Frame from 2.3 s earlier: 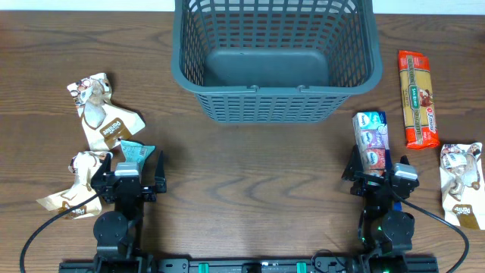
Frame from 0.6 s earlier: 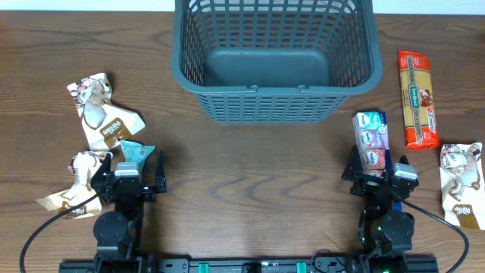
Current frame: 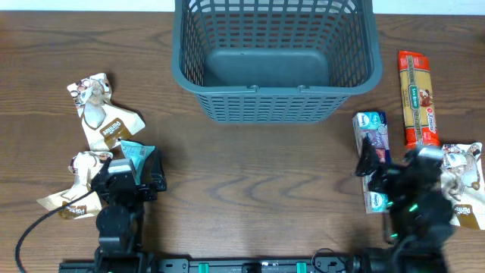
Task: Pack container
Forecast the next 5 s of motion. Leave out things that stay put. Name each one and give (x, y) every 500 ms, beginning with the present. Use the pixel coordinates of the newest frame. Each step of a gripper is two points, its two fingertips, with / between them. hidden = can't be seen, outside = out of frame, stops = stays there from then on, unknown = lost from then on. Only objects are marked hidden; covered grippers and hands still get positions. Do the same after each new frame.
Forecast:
multicolour tissue multipack: (377, 162) (377, 162) (377, 162) (377, 162) (377, 160) (377, 158) (421, 64) (376, 27) (286, 27) (278, 62) (271, 90)
robot's left gripper: (112, 158)/(153, 154) (114, 157)/(154, 153) (106, 154)/(147, 148) (99, 157)/(140, 148) (99, 158)/(140, 148) stops
robot's right gripper: (370, 140)/(413, 148) (389, 140)/(437, 149) (373, 144)/(413, 143) (358, 156)/(392, 155) (357, 161)/(382, 161) (370, 156)/(374, 157) (420, 51)/(426, 52) outside (277, 30)/(279, 23) (271, 87)/(272, 77) (266, 80)/(277, 47)

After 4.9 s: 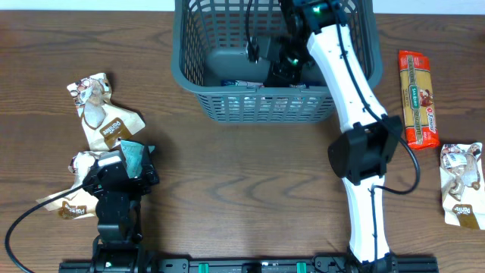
orange spaghetti packet: (418, 99) (418, 99) (418, 99) (418, 99) (418, 99) (418, 99) (411, 95) (420, 54) (378, 19) (287, 41) (271, 66)
robot's right gripper: (267, 95)/(275, 64) outside (449, 46)/outside (418, 84)/(452, 90) (413, 98)/(446, 106) (401, 108)/(433, 115) (410, 108)/(412, 109) (414, 70)/(415, 70) (365, 9)/(366, 7) (299, 41)/(300, 39) (279, 91)/(283, 60)

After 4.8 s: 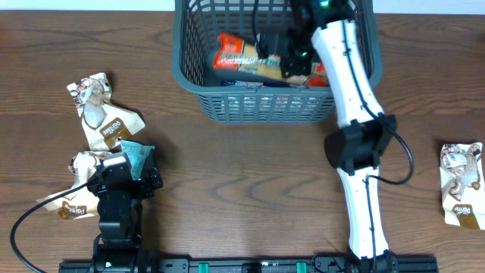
beige and brown snack pouch: (463, 185) (463, 185) (463, 185) (463, 185) (463, 185) (463, 185) (463, 185) (463, 185) (463, 185) (459, 183) (453, 170)
robot's right gripper: (284, 74)/(285, 69) (278, 86)/(288, 54) (394, 37)/(444, 1) (426, 106)/(480, 101) (401, 156)/(450, 158) (413, 165)/(460, 172) (433, 158)/(476, 167) (439, 165)/(478, 170) (435, 172)/(472, 176) (432, 175)/(466, 179) (445, 175)/(451, 176)

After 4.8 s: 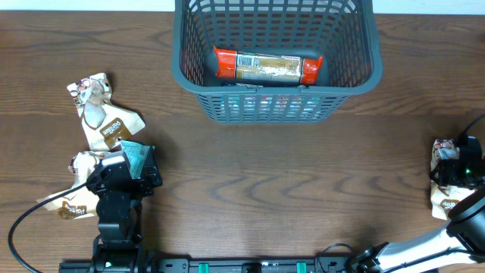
beige and brown snack pouch: (452, 180) (454, 156) (466, 52) (343, 35) (279, 56) (267, 74) stops
robot's left gripper: (106, 158)/(146, 150) (105, 158)/(146, 149) (105, 158)/(146, 149) (105, 157)/(146, 149) (105, 156)/(145, 148) (103, 158)/(144, 150) (62, 139)/(114, 129) (68, 142)/(116, 134) (94, 140)/(136, 139) (116, 165)/(152, 164) (124, 160)/(147, 161)
robot's right gripper: (438, 176)/(458, 178) (445, 163)/(448, 164) (460, 38)/(464, 38) (324, 19)/(327, 15) (269, 66)/(270, 62) (270, 75)/(282, 41) (468, 5)/outside (425, 75)/(459, 91) (391, 105)/(423, 117) (385, 106)/(417, 117) (385, 106)/(417, 117)

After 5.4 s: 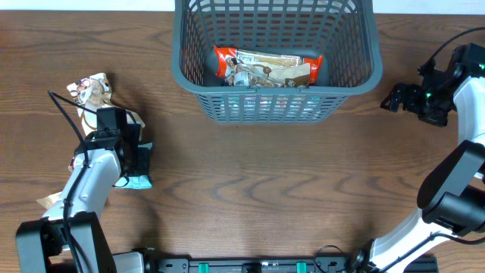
small teal packet: (134, 165) (130, 157) (184, 119) (239, 81) (261, 67) hidden hidden hidden hidden hidden hidden
robot's left gripper: (134, 162)/(137, 163) (128, 153)/(129, 153) (110, 10)/(111, 10) (262, 40)/(263, 41) (239, 68)/(239, 69) (237, 58)/(240, 76) (171, 5)/(206, 44) outside/(46, 73) (16, 80)/(63, 60) (72, 97)/(106, 81) (93, 121)/(124, 105)

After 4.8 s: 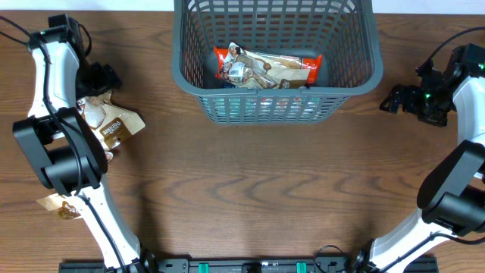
beige and brown snack pouch: (105, 114) (108, 114) (97, 96) (168, 29) (257, 29) (258, 46) (250, 53) stops
robot's left gripper: (84, 107)/(116, 91) (104, 123)/(122, 113) (99, 98)/(102, 97) (166, 11)/(170, 12) (246, 19)/(247, 23) (244, 39)/(245, 53) (217, 5)/(233, 47) (53, 78)/(112, 104) (41, 157)/(101, 163) (74, 170)/(118, 174) (61, 177)/(104, 178)

